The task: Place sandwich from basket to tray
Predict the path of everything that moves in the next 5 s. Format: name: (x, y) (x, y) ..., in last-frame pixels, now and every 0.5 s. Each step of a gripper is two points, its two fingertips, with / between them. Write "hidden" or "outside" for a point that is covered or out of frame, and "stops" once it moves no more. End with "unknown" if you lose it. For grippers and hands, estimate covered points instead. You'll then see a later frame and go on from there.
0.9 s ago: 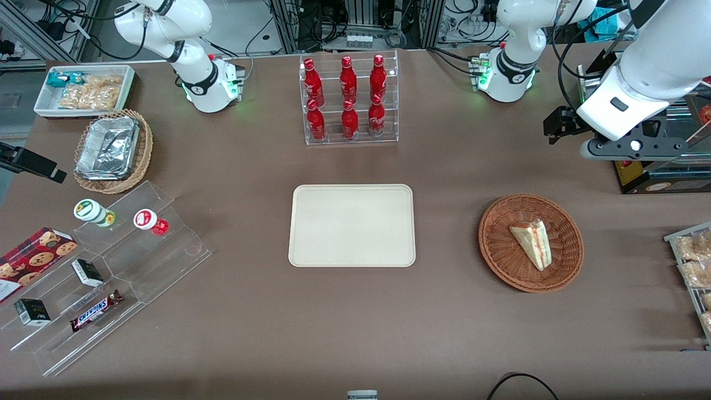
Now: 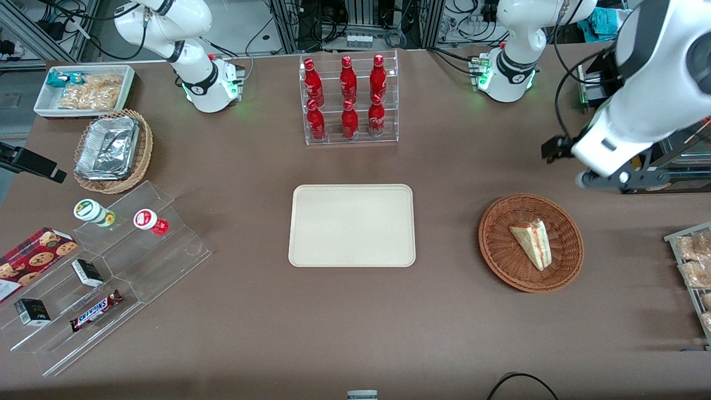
triangular sandwich: (533, 243) (533, 243) (533, 243) (533, 243) (516, 238) (495, 233) (443, 228) (391, 224) (350, 220) stops
gripper: (550, 159)/(595, 158) (525, 222)/(554, 206) (525, 237)/(549, 220) (517, 241)/(540, 225) (532, 238)/(543, 233) (495, 221)/(504, 219) (386, 201)/(392, 201) (351, 201)/(356, 201) (345, 212)/(363, 212) (384, 219)/(420, 214) (517, 197)/(560, 196)

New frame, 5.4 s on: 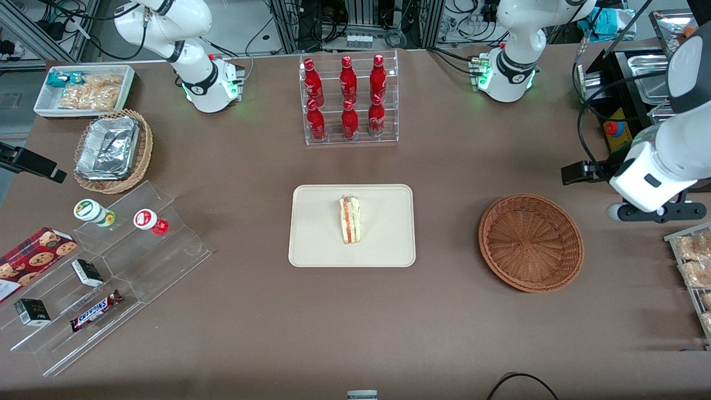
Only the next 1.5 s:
gripper: (566, 180)/(610, 178) (553, 139)/(601, 139) (549, 116)/(598, 114) (553, 124)/(602, 122)

